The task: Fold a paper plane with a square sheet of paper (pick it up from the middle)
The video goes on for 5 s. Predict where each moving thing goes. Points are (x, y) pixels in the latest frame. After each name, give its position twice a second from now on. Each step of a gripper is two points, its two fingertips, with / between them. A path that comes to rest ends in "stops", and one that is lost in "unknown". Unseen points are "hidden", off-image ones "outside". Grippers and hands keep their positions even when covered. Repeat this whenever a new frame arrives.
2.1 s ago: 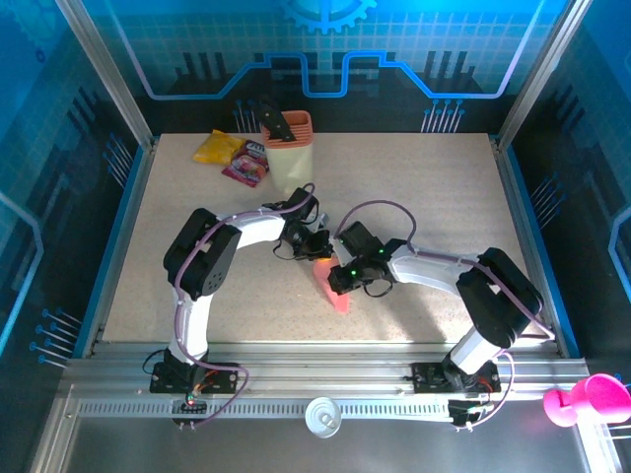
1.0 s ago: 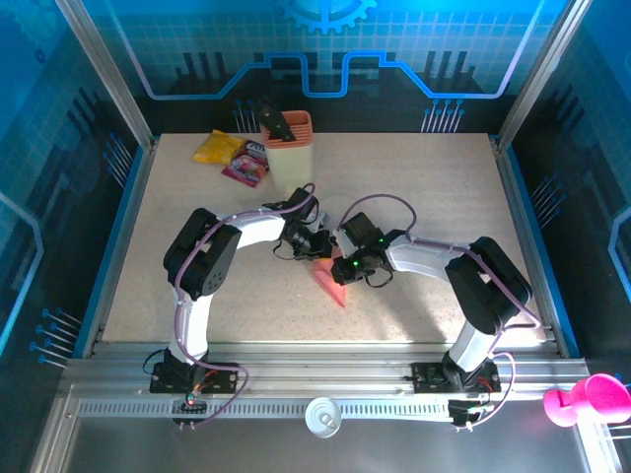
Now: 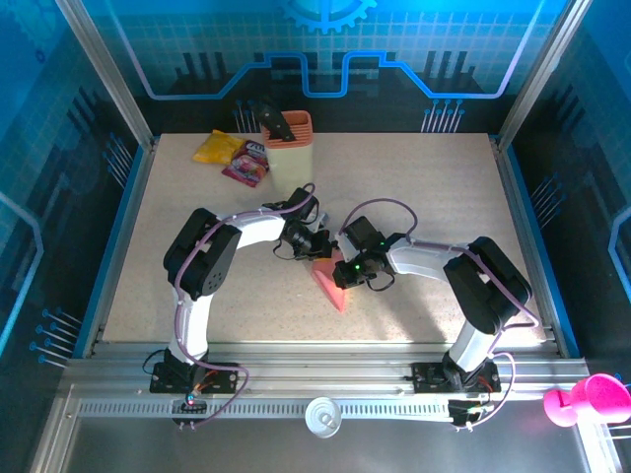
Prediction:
robot's left gripper: (329, 258)/(330, 258) (329, 258)/(330, 258) (329, 258)/(330, 258) (323, 246)/(323, 246) (327, 267)/(327, 267) (326, 271)/(326, 271) (322, 274)/(322, 274) stops
robot's right gripper: (337, 282)/(338, 282) (338, 281)/(338, 281) (338, 283)/(339, 283) (337, 282)/(337, 282) (337, 282)/(337, 282) (336, 282)/(337, 281) (336, 282)/(336, 282) (335, 274)/(341, 273) (323, 288)/(324, 288) (323, 294)/(324, 294) (328, 298)/(328, 298)

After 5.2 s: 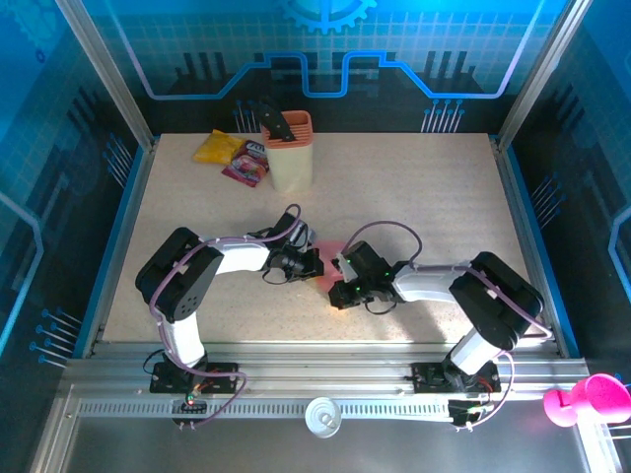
pink folded paper: (329, 270) (325, 269) (320, 268) (316, 267) (312, 265) (310, 265) (307, 266) (305, 266) stops
robot's left gripper: (321, 274)/(321, 274) (321, 274)/(321, 274) (320, 273)/(320, 273) (308, 274)/(308, 274) (306, 274)/(306, 274) (292, 275)/(301, 270) (319, 279)/(319, 279) (324, 277)/(324, 276) (323, 284)/(324, 284) (314, 284)/(314, 284) (288, 282)/(289, 282)
robot's right gripper: (332, 301)/(332, 301) (338, 301)/(338, 301) (359, 309)/(360, 309) (340, 291)/(341, 291) (332, 285)/(332, 285) stops

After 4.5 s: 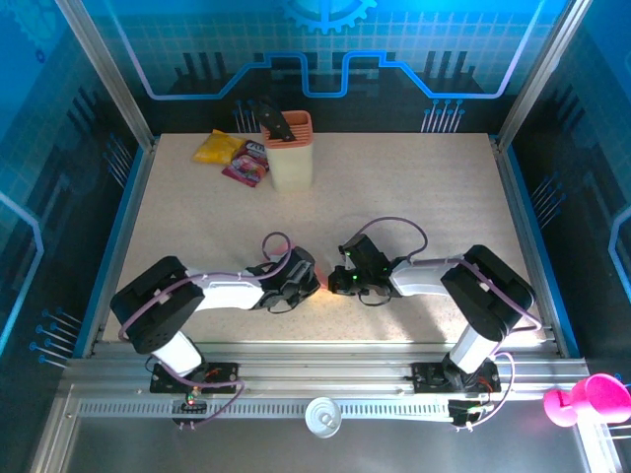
robot's left gripper: (314, 284)/(314, 284) (288, 282)/(288, 282) (261, 279)/(261, 278) (305, 273)/(305, 272) (306, 278)/(306, 278) (306, 278)/(307, 278) (307, 277)/(307, 277) (308, 276)/(308, 276) stops
robot's right gripper: (332, 287)/(332, 287) (330, 287)/(331, 287) (330, 286)/(331, 286) (336, 284)/(336, 284) (343, 275)/(343, 275) (323, 283)/(324, 283) (343, 285)/(343, 285) (347, 271)/(347, 271) (319, 273)/(320, 273) (331, 278)/(332, 278) (339, 280)/(340, 281)

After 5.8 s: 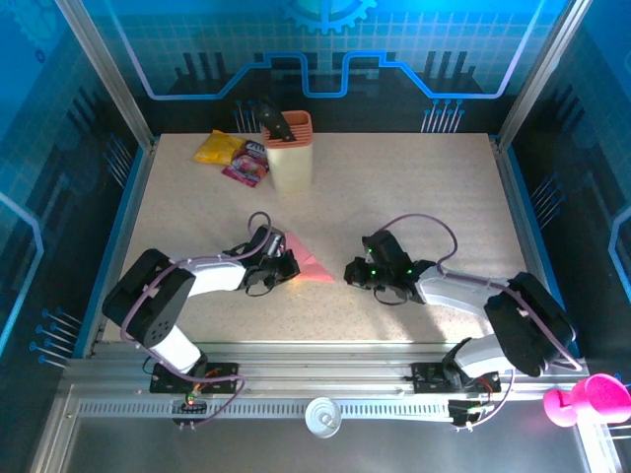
pink folded paper: (301, 262) (312, 264) (321, 266) (316, 267) (313, 266) stops
robot's left gripper: (296, 271)/(296, 270) (319, 272)/(320, 272) (320, 276)/(320, 275) (313, 278)/(319, 277) (297, 279)/(312, 270) (296, 285)/(308, 276) (298, 281)/(306, 276) (296, 278)/(303, 274) (299, 275)/(301, 273) stops
robot's right gripper: (347, 274)/(347, 274) (352, 271)/(353, 271) (348, 279)/(349, 279) (342, 279)/(343, 279) (339, 279)/(340, 279) (337, 279)/(337, 279) (337, 278)/(337, 279) (337, 279)/(337, 279) (336, 278)/(336, 278) (336, 277)/(337, 277) (317, 270)/(317, 270)

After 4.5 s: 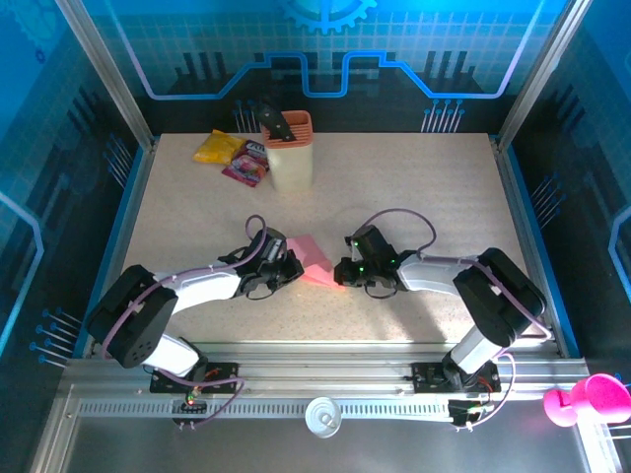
robot's left gripper: (300, 271)/(301, 271) (300, 271)/(300, 271) (299, 272)/(299, 272) (298, 271)/(298, 271) (297, 272)/(297, 272) (297, 272)/(297, 272) (295, 270)/(299, 266) (278, 263)/(295, 252) (289, 267)/(307, 258) stops
robot's right gripper: (336, 277)/(336, 277) (317, 270)/(317, 271) (316, 276)/(317, 276) (318, 277)/(326, 274) (315, 285)/(325, 279) (321, 284)/(326, 281) (323, 283)/(323, 283) stops

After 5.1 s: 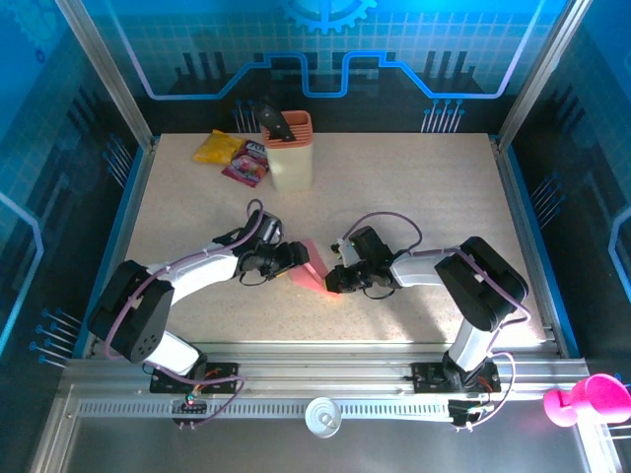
robot's left gripper: (288, 268)/(306, 260) (287, 266)/(305, 258) (285, 268)/(301, 261) (302, 267)/(302, 267) (311, 270)/(311, 270) (315, 268)/(315, 268) (318, 266)/(318, 266) (317, 259)/(317, 259) (314, 269)/(314, 269) stops

